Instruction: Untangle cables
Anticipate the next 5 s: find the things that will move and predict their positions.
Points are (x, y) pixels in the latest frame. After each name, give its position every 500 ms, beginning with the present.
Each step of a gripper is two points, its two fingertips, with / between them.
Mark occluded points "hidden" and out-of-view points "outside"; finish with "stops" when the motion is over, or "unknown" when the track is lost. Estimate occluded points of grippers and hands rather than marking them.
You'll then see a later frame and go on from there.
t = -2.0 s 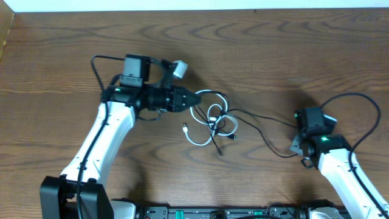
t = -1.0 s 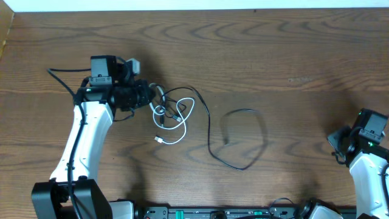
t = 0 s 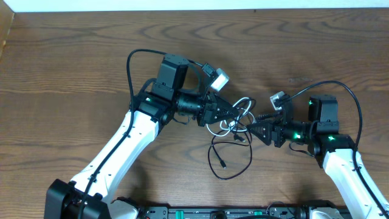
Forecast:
white cable: (233, 118) (227, 118) (229, 123) (217, 125) (195, 117) (191, 114) (205, 116) (211, 118) (209, 121) (208, 122) (205, 120)
thick black cable: (232, 149) (231, 149) (234, 148) (260, 139) (338, 114) (373, 126) (375, 138) stops
thin black cable: (241, 120) (235, 120) (238, 124) (220, 122) (195, 108) (191, 104) (218, 109) (228, 116) (235, 118) (247, 121) (257, 124)
robot's left gripper: (238, 113)/(238, 113) (234, 111)/(235, 111) (238, 116)/(238, 117) (198, 111)/(199, 111) (171, 96)/(172, 96) (179, 97)/(180, 98) (211, 103)/(212, 104) (219, 109)/(220, 110) (219, 112)/(220, 112) (207, 111)/(208, 112) (185, 106)/(186, 106)
robot's right gripper: (247, 127)/(255, 120) (247, 128)/(256, 122) (247, 128)/(251, 125) (313, 139)/(313, 139) (382, 98)/(382, 98) outside (297, 99)/(314, 107) (238, 116)/(252, 110) (255, 123)/(255, 123) (298, 129)/(298, 129) (339, 143)/(339, 143)

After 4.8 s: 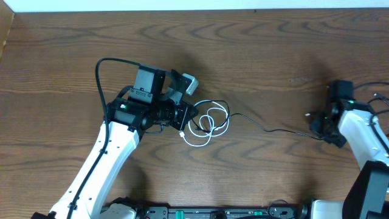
white cable: (208, 122) (200, 117) (204, 121) (212, 127) (213, 128) (213, 132) (211, 129) (210, 125) (210, 119) (205, 118) (192, 116)
thin black cable: (258, 123) (256, 125) (253, 133) (250, 142) (250, 143) (251, 143) (250, 144) (247, 142) (248, 133) (258, 124) (289, 108)
robot's left gripper: (196, 111)/(197, 112) (171, 100)/(172, 100) (199, 106)/(200, 107) (215, 119)/(215, 120) (218, 123)/(218, 123) (224, 128)/(225, 129) (224, 128)/(225, 128) (220, 110)/(221, 111) (208, 112)/(209, 112) (182, 106)/(183, 106) (129, 108)/(130, 107)
robot's right gripper: (327, 136)/(327, 136) (344, 146)/(344, 146) (294, 108)/(308, 117) (238, 123)/(248, 115) (234, 119)/(244, 112) (236, 113)/(241, 110) (229, 119)/(234, 116) (227, 159)/(236, 153) (254, 148)/(254, 148) (282, 137)/(282, 137) (329, 113)/(329, 113)

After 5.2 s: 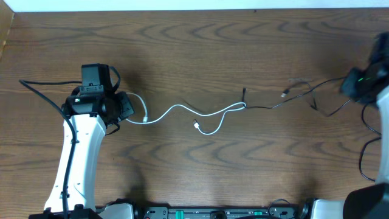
white cable: (185, 114) (174, 111) (174, 110) (177, 111) (179, 111) (180, 110) (188, 109) (218, 108) (221, 113) (227, 119) (235, 113)
thin black cable: (305, 99) (369, 80) (376, 86) (368, 98) (365, 111) (371, 117) (370, 128) stops
robot's left gripper: (120, 110)/(121, 110) (120, 111)/(121, 111) (136, 110)/(137, 109) (152, 109)/(153, 109) (152, 109)/(153, 108) (152, 107)/(153, 107) (182, 95)/(183, 94) (221, 117)/(222, 118) (237, 135)/(238, 136) (243, 131)/(244, 132) (237, 113)/(237, 114)
robot's right gripper: (358, 90)/(358, 90) outside outside outside outside outside (313, 88)/(331, 100) (249, 109)/(266, 110) (223, 104)/(243, 118) (211, 101)/(230, 117) (200, 105)/(214, 123)

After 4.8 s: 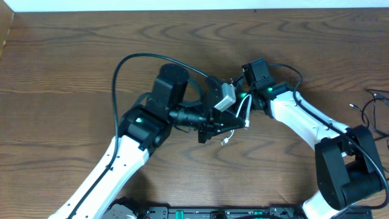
white cable: (237, 116) (231, 109) (216, 105) (211, 107) (210, 114) (213, 123) (211, 127) (208, 125) (204, 121) (200, 118) (197, 111)
robot's left gripper: (245, 123)/(245, 124) (232, 105)/(233, 106) (206, 80)/(206, 81) (195, 92)/(195, 92) (172, 111)/(173, 111) (170, 116)/(171, 117) (169, 124)/(170, 125) (165, 111)/(166, 111) (175, 97)/(176, 98) (174, 98)/(175, 98) (174, 81)/(175, 81)
robot's right gripper: (202, 103)/(217, 120) (196, 109)/(209, 125) (207, 123)/(210, 125) (199, 103)/(214, 110) (227, 110)/(227, 110) (227, 114)/(238, 116) (220, 81)/(231, 86) (216, 128)/(225, 116) (209, 123)/(217, 108) (195, 105)/(202, 93) (191, 103)/(195, 92)

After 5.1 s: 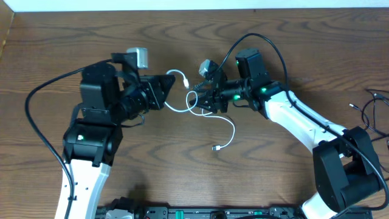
white cable: (196, 109) (193, 105) (190, 105) (187, 107) (187, 119) (196, 134) (260, 92) (342, 81) (360, 88) (362, 100) (362, 110)
robot's left gripper: (172, 77)/(173, 76) (164, 64)/(165, 64) (164, 58)/(164, 57) (164, 53)/(164, 53) (162, 57)/(164, 55) (141, 98)/(150, 92) (128, 108)/(139, 101) (128, 109)/(139, 103) stops
robot's right gripper: (191, 102)/(194, 90) (188, 100)/(188, 87) (187, 101)/(186, 88) (181, 103)/(179, 91) (179, 105)/(179, 105) (207, 115)/(207, 115) (307, 46)/(307, 46) outside outside outside outside

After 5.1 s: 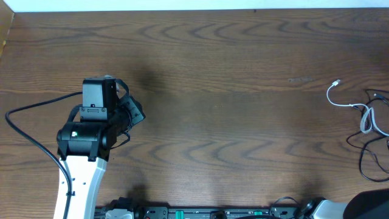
robot's left gripper: (128, 112)/(139, 105) (128, 108)/(139, 101) (150, 97)/(162, 95) (139, 133)/(166, 134) (133, 142)/(163, 142) (115, 145)/(149, 145) (111, 149)/(146, 150) stops
robot's right gripper: outside (374, 67)/(381, 75) (298, 69)/(314, 73) (275, 107)/(304, 106) (278, 114)/(309, 113) (287, 128)/(321, 123) (289, 134)/(324, 128) (289, 134)/(324, 128) (293, 135)/(330, 129) (286, 125)/(323, 117) (286, 119)/(323, 113)

